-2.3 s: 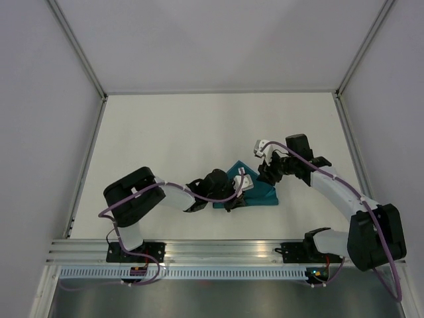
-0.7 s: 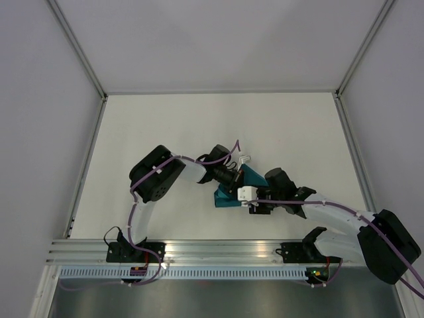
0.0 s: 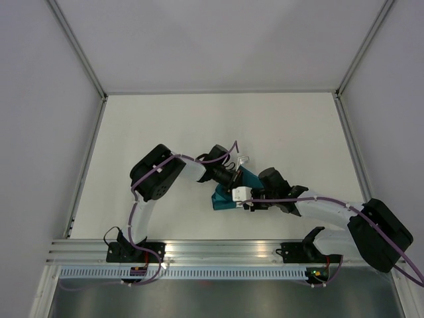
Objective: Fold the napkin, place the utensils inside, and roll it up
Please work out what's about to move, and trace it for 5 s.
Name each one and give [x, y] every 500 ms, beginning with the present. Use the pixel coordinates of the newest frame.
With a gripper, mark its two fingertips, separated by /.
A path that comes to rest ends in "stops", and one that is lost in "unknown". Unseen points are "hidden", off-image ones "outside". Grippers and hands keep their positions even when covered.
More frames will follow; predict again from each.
robot's left gripper: [245, 202]/[246, 203] [237, 187]/[239, 187] [217, 173]/[221, 174] [227, 183]/[231, 188] [242, 200]/[245, 210] [246, 200]/[249, 211] [249, 205]/[249, 207] [249, 204]/[250, 206] [247, 201]/[247, 202] stops
robot's right gripper: [247, 204]/[247, 199] [245, 203]/[244, 198] [245, 200]/[245, 197] [248, 202]/[248, 200] [250, 207]/[250, 205] [250, 206]/[250, 205] [250, 207]/[250, 205] [252, 199]/[251, 192] [258, 188]/[259, 177] [257, 208]/[257, 194] [249, 208]/[247, 196]

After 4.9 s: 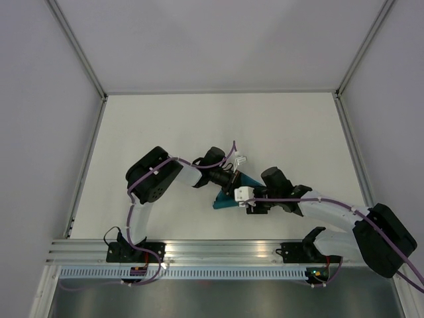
robot's left gripper: [246, 201]/[246, 202] [244, 201]/[246, 203] [229, 177]/[233, 179] [217, 172]/[223, 176] [227, 188]/[236, 199] [238, 191]/[245, 207] [244, 202]/[245, 205] stops
robot's right gripper: [249, 208]/[247, 196] [246, 203]/[246, 200] [243, 202]/[242, 199] [242, 201]/[242, 198] [242, 200]/[242, 197] [244, 203]/[243, 201] [244, 205]/[244, 203] [247, 206]/[246, 200] [253, 189]/[253, 180] [254, 207]/[253, 195] [247, 208]/[246, 197]

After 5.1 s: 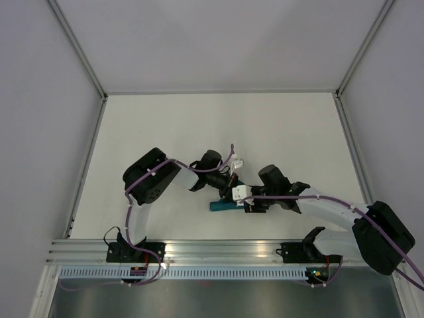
robot's left gripper: [243, 204]/[243, 204] [242, 206]/[243, 206] [239, 201]/[241, 203] [223, 180]/[228, 183] [221, 184]/[227, 191] [235, 195]/[240, 209] [240, 198]/[242, 203] [243, 200]/[244, 202] [244, 198]/[244, 200] stops
robot's right gripper: [247, 208]/[246, 197] [244, 209]/[243, 200] [243, 206]/[243, 202] [244, 204]/[243, 201] [244, 202]/[243, 199] [244, 201]/[244, 199] [245, 203]/[245, 201] [247, 203]/[247, 199] [252, 187]/[252, 180] [261, 190]/[262, 178] [257, 203]/[257, 189]

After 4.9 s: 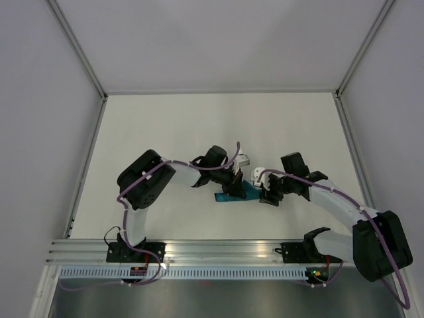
robot's left gripper: [245, 196]/[245, 197] [245, 196]/[245, 197] [244, 197]/[244, 198] [240, 195]/[242, 197] [224, 181]/[227, 184] [219, 177]/[225, 183] [236, 186]/[242, 199] [243, 188]/[247, 201] [245, 193]/[246, 197] [246, 192]/[247, 195] [247, 191]/[248, 193]
robot's right gripper: [259, 201]/[259, 187] [251, 204]/[250, 190] [246, 201]/[245, 191] [244, 197]/[244, 193] [244, 196]/[244, 192] [246, 193]/[245, 190] [247, 196]/[246, 193] [247, 196]/[246, 194] [247, 196]/[247, 194] [252, 191]/[251, 183] [268, 178]/[269, 169]

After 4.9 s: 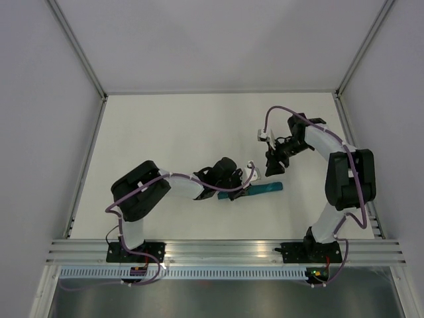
teal napkin: [250, 191] [251, 189] [247, 193] [246, 195] [245, 196] [243, 192] [240, 184] [234, 170] [229, 156] [225, 147] [232, 140]
robot's left gripper: [247, 191]/[248, 194] [248, 190]/[249, 192] [244, 195]/[244, 195] [242, 197]/[243, 197] [242, 198]/[243, 198] [237, 190]/[239, 191] [222, 162]/[225, 163] [211, 152]/[214, 153] [200, 146]/[204, 147] [197, 146]/[200, 147] [199, 149]/[203, 150]
robot's right gripper: [265, 175]/[266, 166] [267, 192]/[268, 179] [256, 197]/[255, 183] [249, 204]/[247, 191] [245, 200]/[244, 193] [243, 196]/[242, 192] [241, 190]/[241, 186] [234, 173]/[236, 170] [226, 158]/[228, 155] [224, 148]/[227, 147] [231, 141]/[234, 141]

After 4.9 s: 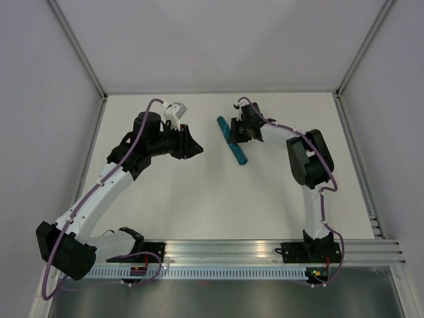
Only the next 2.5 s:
robot's right gripper: [230, 141]/[234, 141] [229, 139]/[234, 139] [229, 139]/[235, 138] [230, 138]/[237, 138] [230, 137]/[238, 138] [239, 118]/[249, 119]

